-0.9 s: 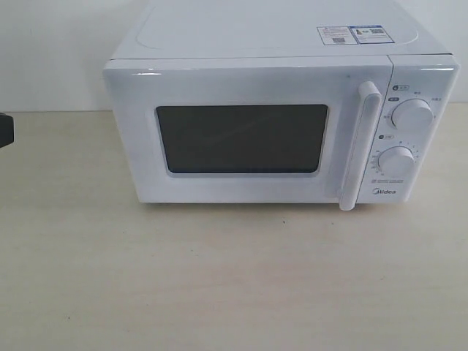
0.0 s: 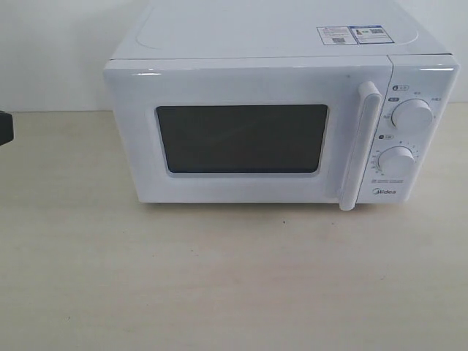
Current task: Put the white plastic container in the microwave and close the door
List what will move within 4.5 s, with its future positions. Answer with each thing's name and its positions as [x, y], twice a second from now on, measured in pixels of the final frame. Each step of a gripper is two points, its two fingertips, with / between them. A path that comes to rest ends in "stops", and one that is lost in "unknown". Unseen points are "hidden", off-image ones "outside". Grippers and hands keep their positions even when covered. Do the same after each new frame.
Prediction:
robot's left gripper: [6, 125]/[9, 126] [5, 122]/[9, 123] [5, 122]/[9, 123] [5, 122]/[9, 123] [5, 122]/[9, 123] [2, 120]/[5, 121] outside outside outside outside

